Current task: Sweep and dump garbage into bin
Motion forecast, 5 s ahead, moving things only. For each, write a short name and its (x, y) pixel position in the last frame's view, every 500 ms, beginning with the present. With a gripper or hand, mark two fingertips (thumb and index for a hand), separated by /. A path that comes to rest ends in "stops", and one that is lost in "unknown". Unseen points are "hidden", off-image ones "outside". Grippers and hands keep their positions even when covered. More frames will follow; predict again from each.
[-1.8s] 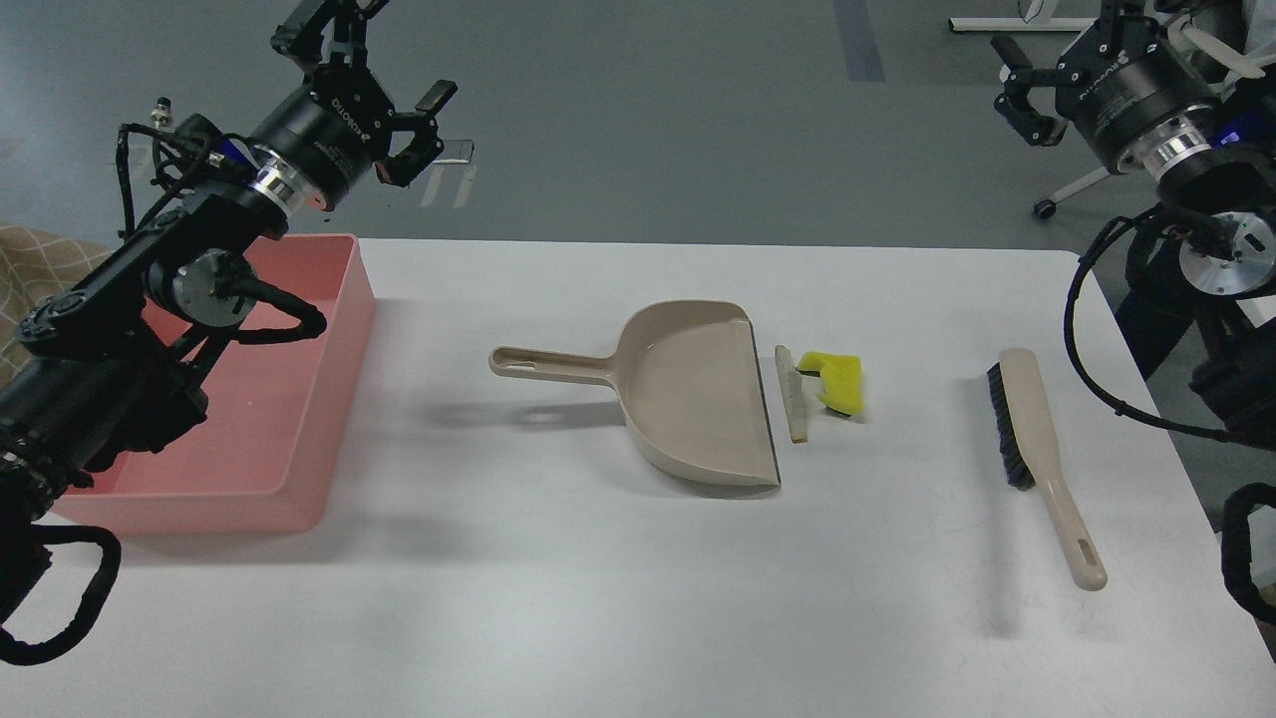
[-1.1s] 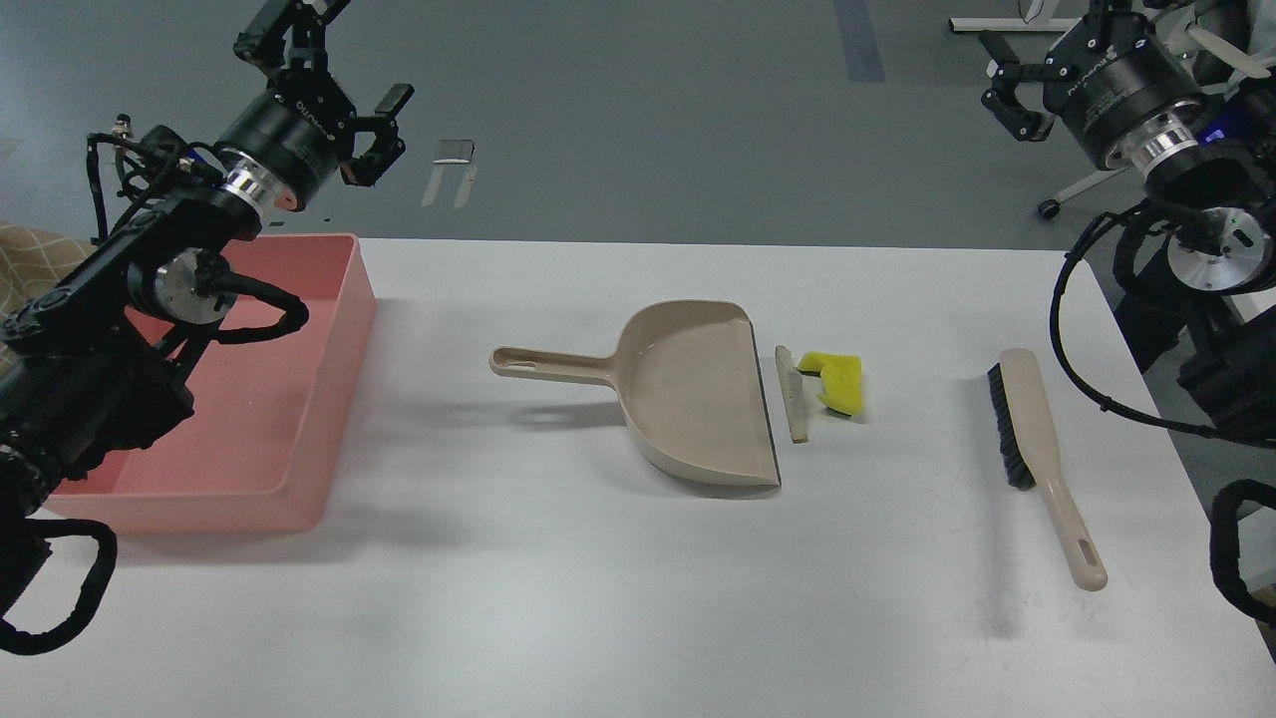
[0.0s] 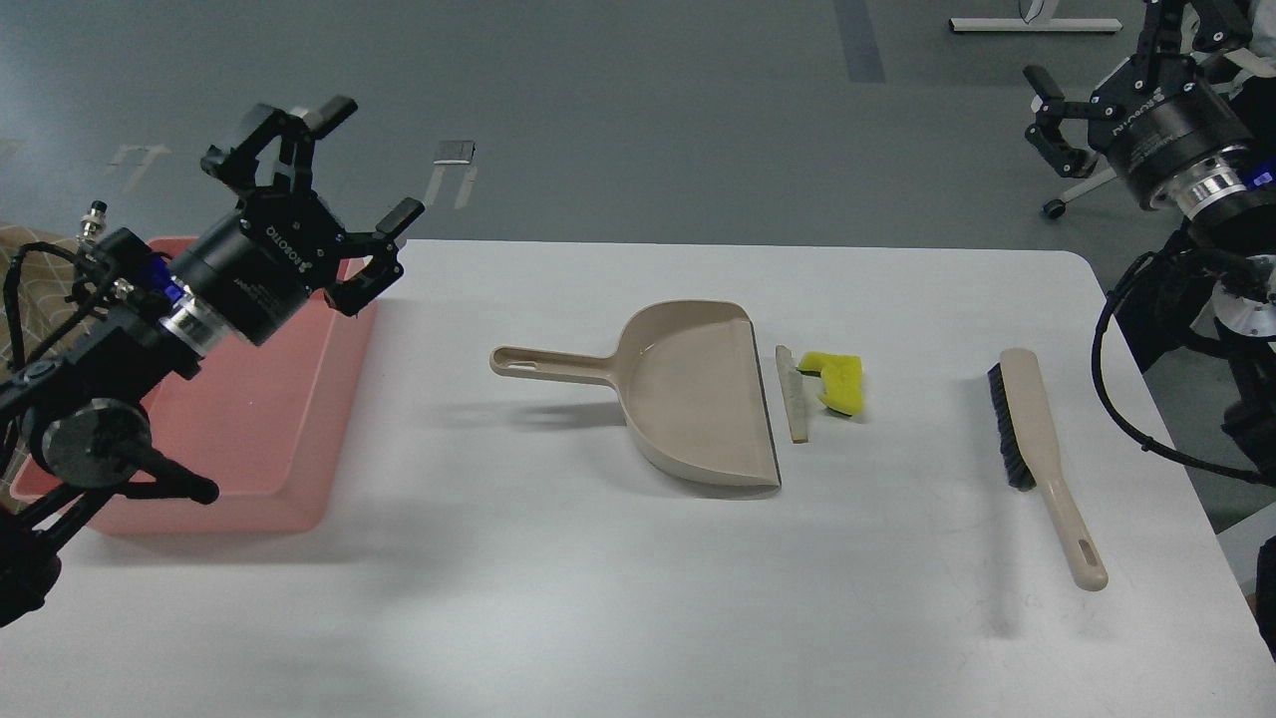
beige dustpan: (674, 389) (674, 389) (674, 389) (674, 389) (674, 389) (674, 389) (674, 389) (674, 388) (679, 379) (678, 364) (665, 352)
left robot hand: (417, 205)/(353, 104) (463, 329)/(426, 250) (527, 411)/(519, 354) (560, 418)/(562, 367) (564, 405)/(569, 356) (557, 392)/(563, 347) (555, 389)/(566, 344) (546, 384)/(566, 338) (548, 381)/(568, 343) (545, 360)/(565, 324) (532, 342)/(554, 305)
right robot hand: (1031, 72)/(1150, 0) (1047, 79)/(1161, 0) (1062, 83)/(1170, 0) (1074, 90)/(1177, 0) (1079, 96)/(1178, 1) (1078, 100)/(1175, 3) (1079, 102)/(1176, 4) (1079, 101)/(1177, 4) (1079, 102)/(1176, 4) (1082, 100)/(1178, 2) (1136, 115)/(1165, 29)
robot's left gripper: (352, 114)/(415, 205) (413, 273)/(448, 342) (519, 363)/(525, 409) (568, 362)/(567, 407) (565, 356)/(562, 401) (563, 347)/(559, 390) (558, 342)/(554, 380) (564, 337)/(561, 363) (564, 348)/(563, 355) (563, 332)/(562, 336) (544, 304)/(543, 310)
robot's right gripper: outside/(1040, 62) outside/(1065, 70) outside/(1070, 72) outside/(1087, 84) outside/(1085, 87) (1177, 3)/(1082, 91) (1181, 4)/(1086, 93) (1183, 4)/(1087, 92) (1181, 4)/(1086, 92) (1184, 3)/(1089, 91) (1199, 13)/(1149, 109)

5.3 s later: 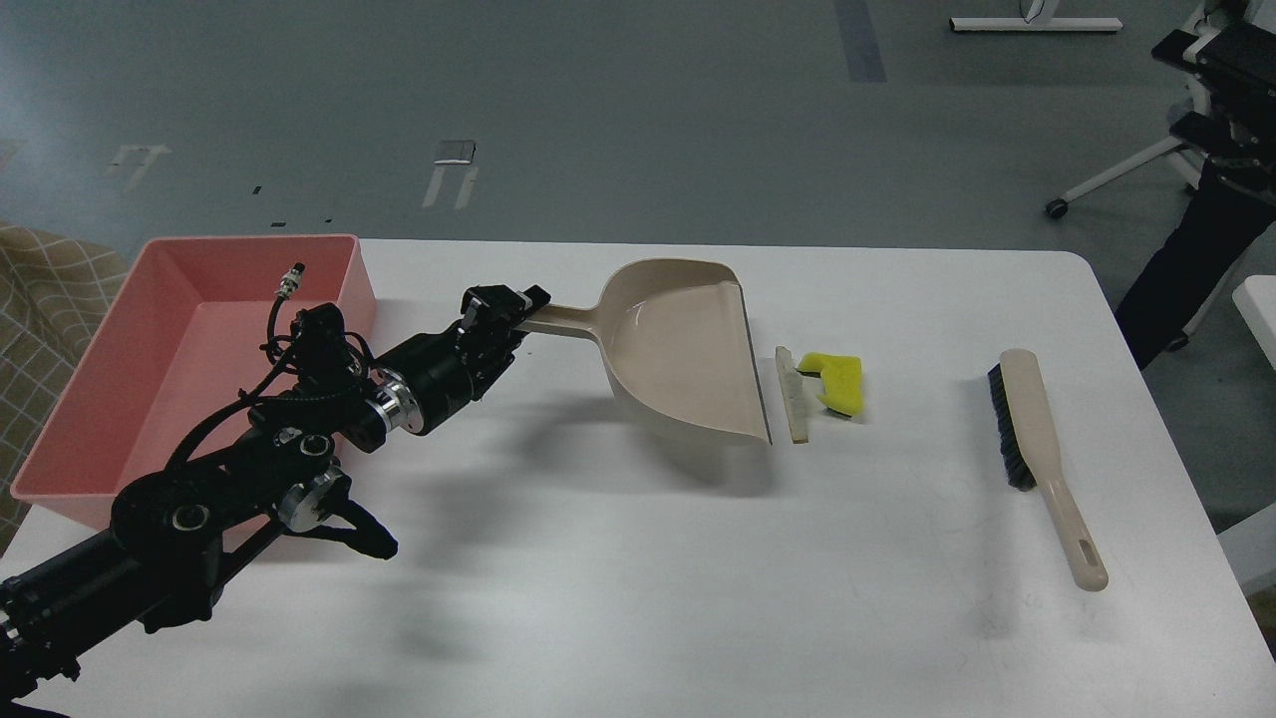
beige dustpan: (656, 345) (638, 351) (644, 375) (642, 374) (635, 371) stops
beige hand brush: (1039, 451) (1039, 451) (1039, 451) (1039, 451) (1039, 451) (1039, 451) (1039, 451) (1038, 451) (1031, 445) (1015, 417) (955, 401)
left robot hand: (522, 333)/(546, 295) (502, 339)/(528, 299) (508, 355)/(534, 321) (508, 355)/(534, 319) (502, 353)/(528, 317) stops
right robot hand: (1174, 126)/(1156, 48) (1067, 255)/(1043, 247) (1102, 410)/(1082, 400) (1080, 456)/(1058, 446) (1065, 479)/(1043, 469) (1057, 494)/(1035, 480) (1049, 499)/(1026, 487) (1045, 499)/(1021, 487) (1049, 498)/(1025, 486) (1029, 470)/(1007, 458) (973, 449)/(949, 437)
robot's left gripper: (542, 303)/(541, 306) (525, 313)/(524, 315) (529, 327)/(528, 329) (530, 326)/(530, 328) (523, 323)/(522, 325) (519, 324)/(518, 325) stops
robot's right gripper: (1173, 35)/(1180, 113) (1042, 263)/(1100, 277) (1082, 403)/(1133, 413) (1065, 449)/(1110, 460) (1039, 470)/(1081, 481) (1033, 485)/(1080, 498) (1017, 492)/(1057, 502) (1021, 492)/(1052, 500) (1039, 496)/(1039, 496) (1019, 467)/(1019, 467) (962, 443)/(962, 443)

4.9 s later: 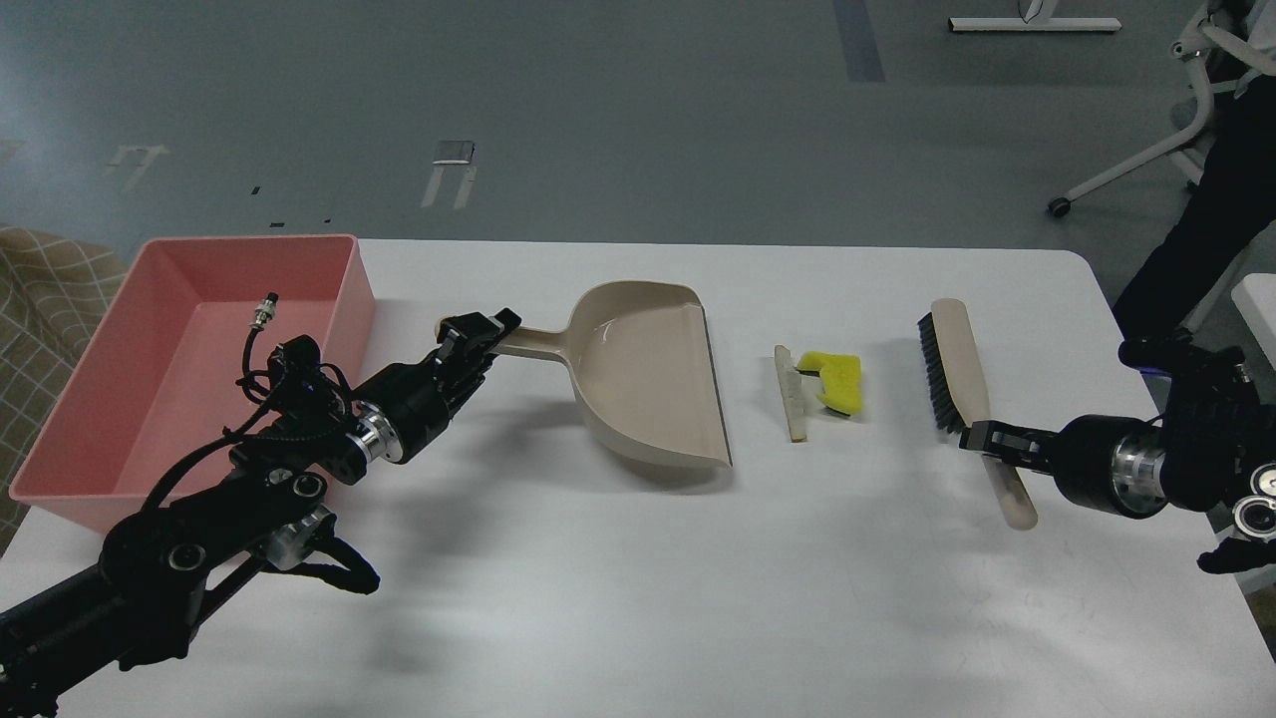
beige dustpan: (624, 369) (630, 387) (625, 388) (622, 388) (621, 380) (626, 365) (624, 322) (622, 311) (617, 308) (608, 301) (604, 293)
beige hand brush: (969, 399) (889, 409) (783, 403) (700, 383) (759, 327) (884, 327) (1002, 364) (1071, 414) (1055, 426) (1039, 433) (1029, 431)
yellow sponge piece: (835, 381) (829, 381) (725, 380) (621, 371) (649, 345) (683, 337) (680, 288) (677, 279) (673, 276) (666, 269) (664, 261)
bread slice piece: (792, 393) (790, 393) (711, 407) (638, 422) (635, 417) (642, 401) (642, 360) (640, 351) (635, 348) (628, 341) (626, 333)
left robot hand: (492, 353)/(518, 317) (494, 371)/(522, 335) (491, 368)/(517, 333) (488, 366)/(514, 330) (489, 360)/(515, 322) (493, 349)/(516, 311) (482, 316)/(502, 278) (480, 307)/(500, 267) (476, 304)/(496, 265) (469, 299)/(488, 259) (465, 292)/(485, 251)
right robot hand: (987, 447)/(963, 435) (911, 457)/(883, 445) (806, 451)/(777, 437) (726, 429)/(696, 417) (781, 378)/(753, 364) (904, 377)/(876, 363) (1020, 412)/(995, 400) (1089, 462)/(1065, 450) (1076, 472)/(1052, 460) (1069, 458)/(1045, 446) (1084, 394)/(1066, 379)
robot's left gripper: (511, 324)/(510, 326) (517, 344)/(517, 346) (512, 341)/(511, 343) (511, 339)/(511, 341) (509, 330)/(508, 332) (513, 323)/(512, 325) (499, 284)/(499, 286) (496, 274)/(495, 277) (490, 273)/(490, 275) (483, 267)/(483, 270) (481, 262)/(481, 265)
robot's right gripper: (974, 446)/(974, 446) (889, 455)/(889, 455) (794, 441)/(794, 441) (677, 423)/(677, 423) (766, 375)/(766, 375) (869, 370)/(869, 370) (1001, 406)/(1001, 406) (1072, 460)/(1072, 460) (1050, 468)/(1065, 473) (1036, 457)/(1076, 471) (1062, 378)/(1139, 407)

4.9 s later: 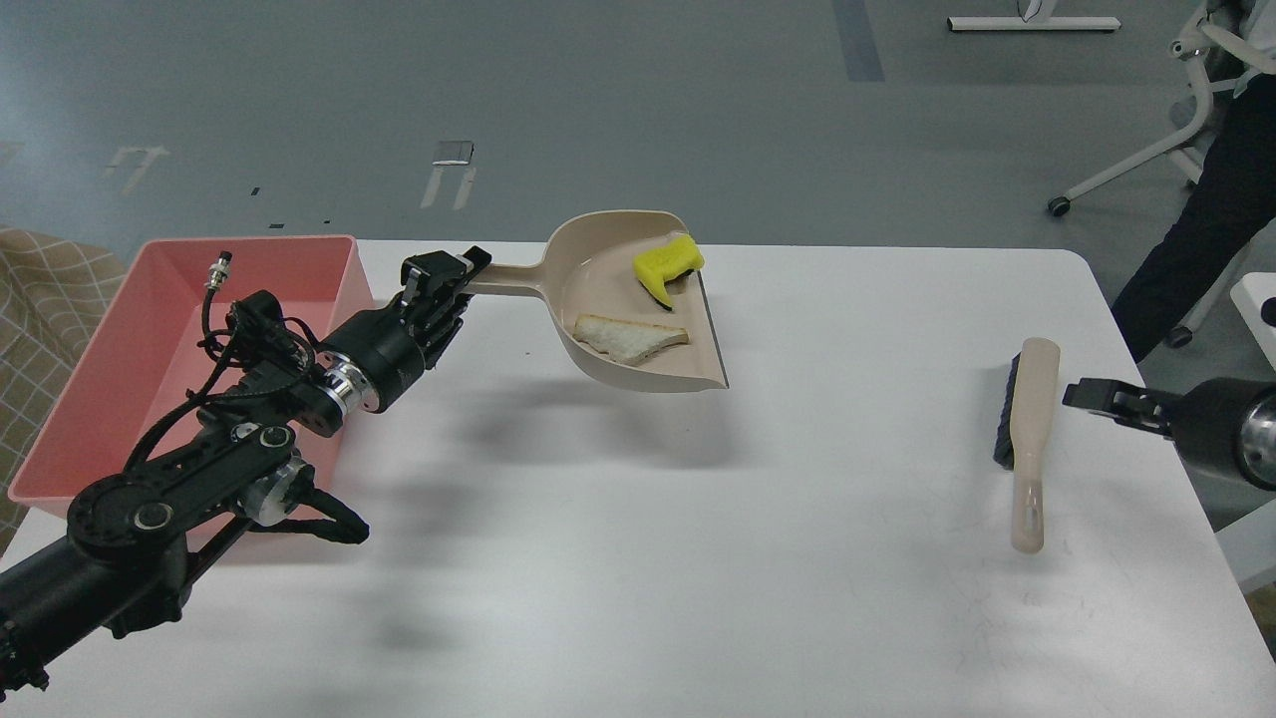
beige dustpan: (606, 297) (587, 259) (568, 222) (530, 198) (446, 209) (354, 201) (270, 202) (220, 236) (154, 262) (128, 281) (99, 290)
yellow sponge piece: (666, 265) (647, 227) (628, 188) (591, 167) (505, 182) (415, 174) (330, 176) (280, 215) (216, 243) (209, 269) (273, 323)
bread slice piece: (628, 337) (608, 302) (589, 268) (550, 247) (468, 255) (382, 245) (302, 248) (249, 284) (182, 311) (148, 331) (149, 347)
left robot hand: (469, 295)/(488, 255) (439, 262)/(458, 220) (409, 229)/(427, 185) (361, 209)/(379, 162) (272, 219)/(290, 173) (171, 223)/(186, 174) (78, 226)/(90, 177) (20, 246)/(37, 196) outside outside outside
right robot hand: (1089, 405)/(1067, 393) (1044, 308)/(1057, 267) (999, 212)/(1048, 142) (967, 175)/(1037, 92) (959, 202)/(1030, 125) (964, 206)/(1037, 132) (969, 205)/(1043, 130) (976, 210)/(1048, 135) stops
robot's left gripper: (482, 263)/(482, 265) (465, 238)/(465, 240) (443, 199)/(444, 202) (376, 164)/(377, 167) (284, 174)/(284, 178) (182, 180)/(183, 183) (81, 182)/(83, 186) (37, 205)/(38, 210) outside outside outside
robot's right gripper: (1055, 405)/(1125, 430) (1084, 155)/(1111, 227) (1003, 84)/(957, 172) (1041, 91)/(969, 165) (1031, 124)/(961, 193) (1044, 134)/(972, 202) (1046, 126)/(973, 195) stops

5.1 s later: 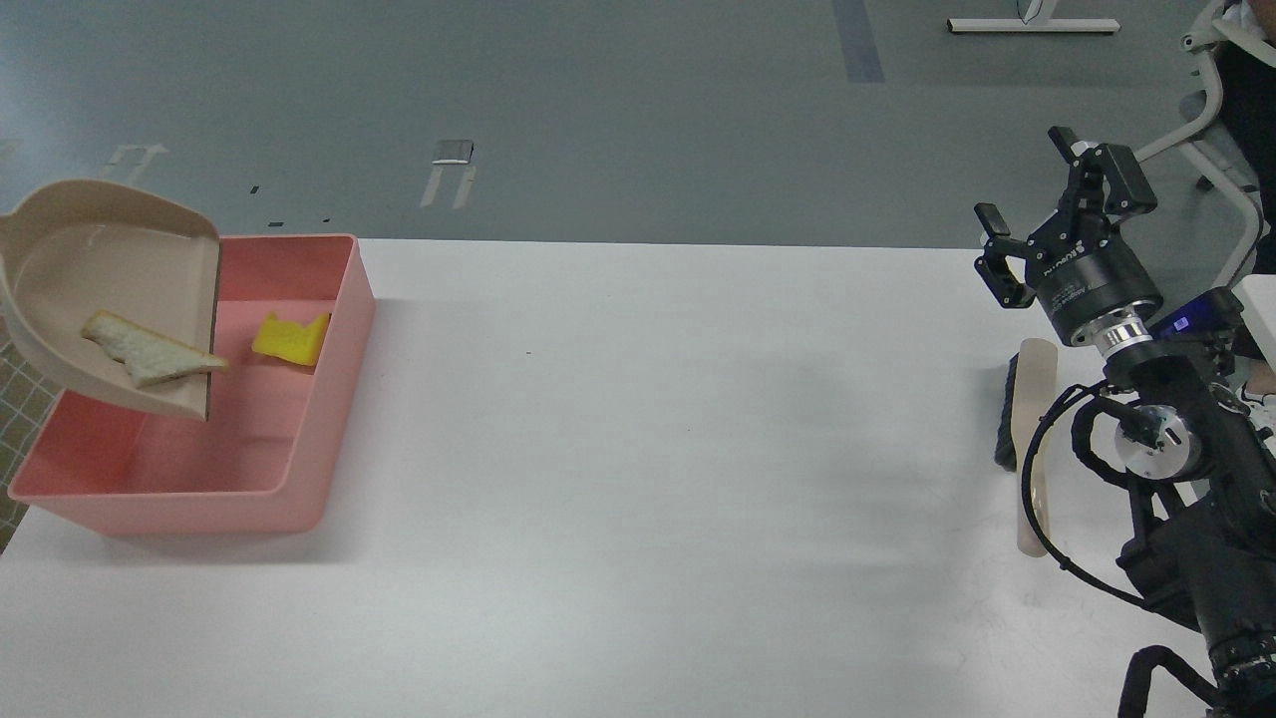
beige dustpan: (92, 291) (140, 221) (235, 144) (406, 210) (515, 271) (624, 332) (658, 368) (668, 378) (663, 389) (660, 394) (656, 397)
bread slice piece: (151, 351) (279, 379) (279, 379) (279, 379) hidden hidden (279, 379) stops
left robot hand: outside outside outside (222, 164)/(253, 120) (354, 227)/(385, 187) (487, 289)/(517, 254) (532, 328)/(560, 296) (538, 340)/(566, 309) (531, 354)/(559, 320) (521, 366)/(551, 328) (485, 367)/(519, 323)
right robot hand: (983, 209)/(1057, 134) (1001, 213)/(1073, 138) (1040, 202)/(1119, 125) (1084, 187)/(1169, 109) (1093, 171)/(1180, 90) (1101, 155)/(1190, 72) (1104, 150)/(1193, 67) (1102, 153)/(1191, 69) (1101, 157)/(1188, 73) stops
robot's left gripper: outside outside (39, 41)/(40, 44) (332, 151)/(332, 155) (505, 208)/(505, 211) (550, 263)/(548, 266) (546, 307)/(545, 311) (563, 318)/(561, 323) (559, 316)/(549, 334) (551, 325)/(535, 354) (508, 324)/(486, 360)
robot's right gripper: (1059, 129)/(986, 199) (1077, 134)/(1004, 204) (1114, 125)/(1038, 196) (1180, 87)/(1093, 161) (1187, 58)/(1097, 135) (1202, 62)/(1111, 140) (1200, 63)/(1110, 140) (1198, 67)/(1109, 144) stops

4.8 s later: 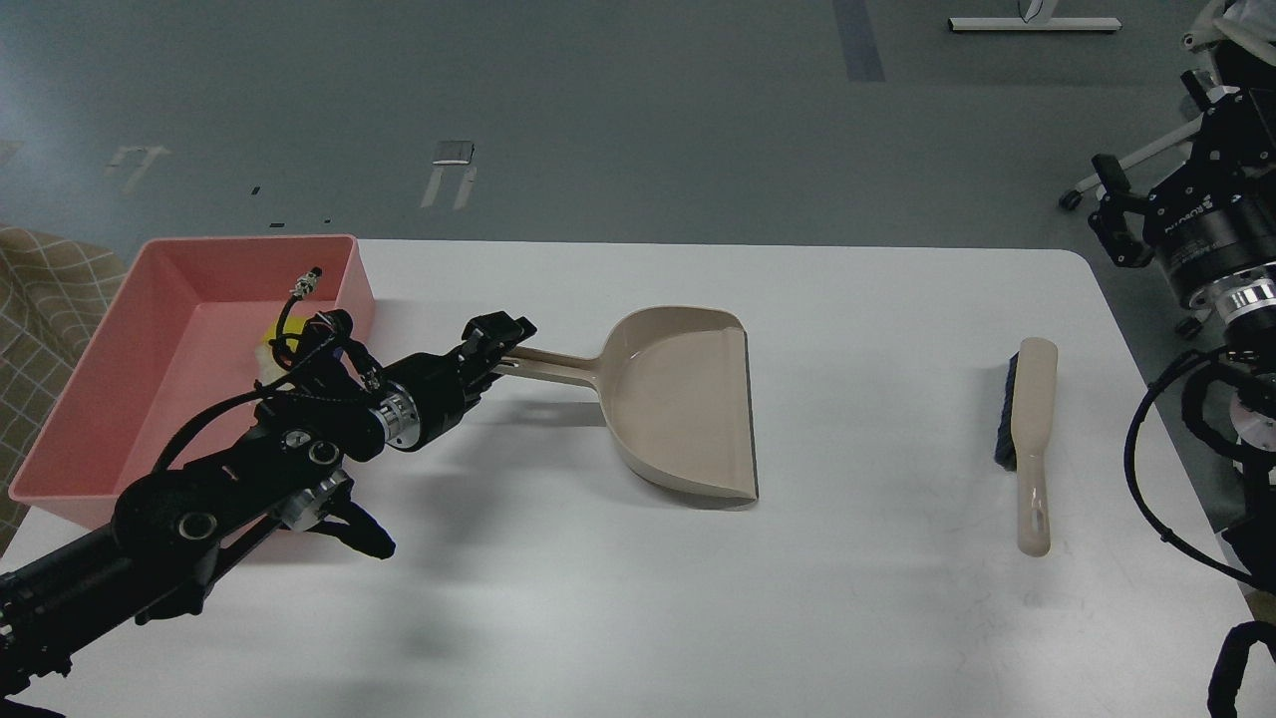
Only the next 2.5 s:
left robot hand: (496, 373)/(532, 327) (467, 358)/(497, 315) (446, 262)/(471, 207) (413, 142)/(407, 56) (405, 100)/(349, 7) (393, 106)/(311, 22)
right robot hand: (1101, 160)/(1188, 78) (1099, 167)/(1187, 84) (1105, 159)/(1193, 75) (1139, 81)/(1242, 30) (1081, 35)/(1200, 3) (999, 46)/(1122, 0)
robot's left gripper: (529, 326)/(508, 361) (489, 320)/(465, 357) (466, 234)/(441, 280) (385, 39)/(395, 126) (350, 16)/(407, 102) (295, 55)/(369, 128)
robot's right gripper: (1196, 73)/(1108, 150) (1193, 82)/(1105, 158) (1192, 87)/(1105, 163) (1248, 4)/(1146, 88) outside outside/(982, 50)

